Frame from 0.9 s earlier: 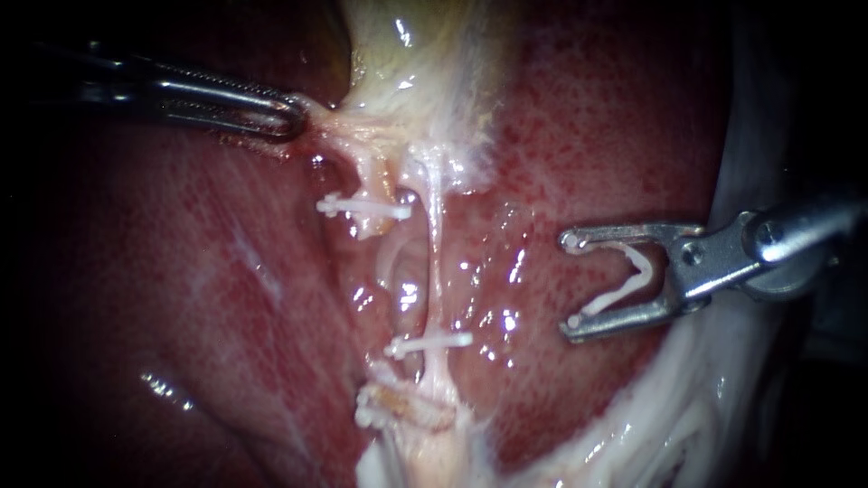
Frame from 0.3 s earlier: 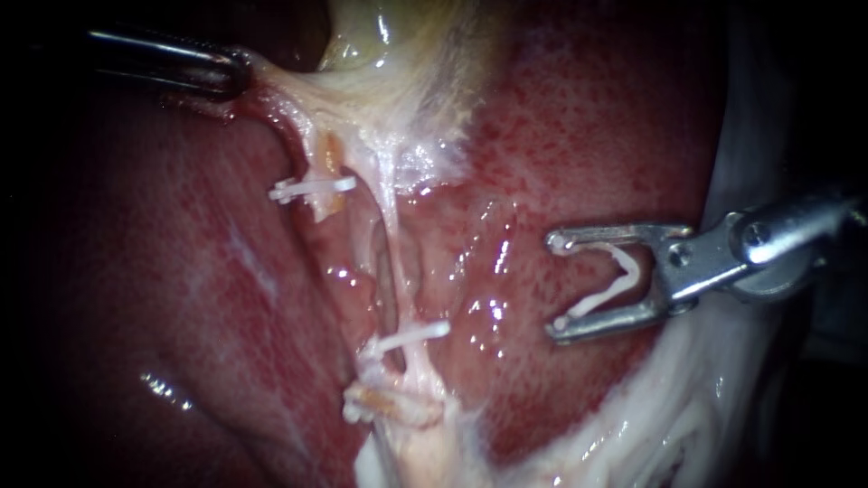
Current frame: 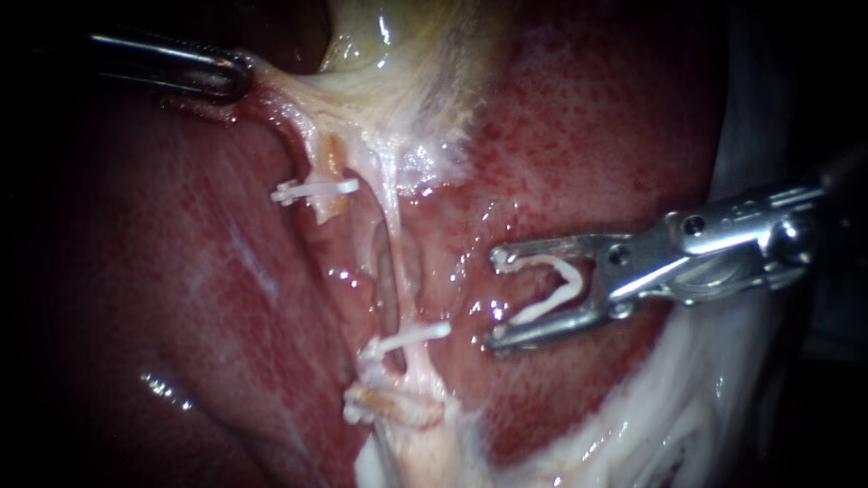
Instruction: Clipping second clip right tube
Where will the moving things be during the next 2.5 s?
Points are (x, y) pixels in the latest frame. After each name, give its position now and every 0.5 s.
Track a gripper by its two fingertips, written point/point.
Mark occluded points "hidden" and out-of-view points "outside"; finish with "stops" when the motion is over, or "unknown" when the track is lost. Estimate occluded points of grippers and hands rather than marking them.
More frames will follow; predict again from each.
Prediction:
white surgical clip: (545, 287) (457, 291) (420, 301) (408, 312) (404, 323) (407, 335)
thin pink tissue tube: (400, 266) (400, 267) (376, 271) (388, 271) (395, 274) (398, 279)
right gripper: (492, 258)/(488, 342) (410, 267)/(406, 338) (373, 275)/(370, 346) (359, 289)/(362, 355) (354, 305)/(358, 367) (353, 323)/(359, 379)

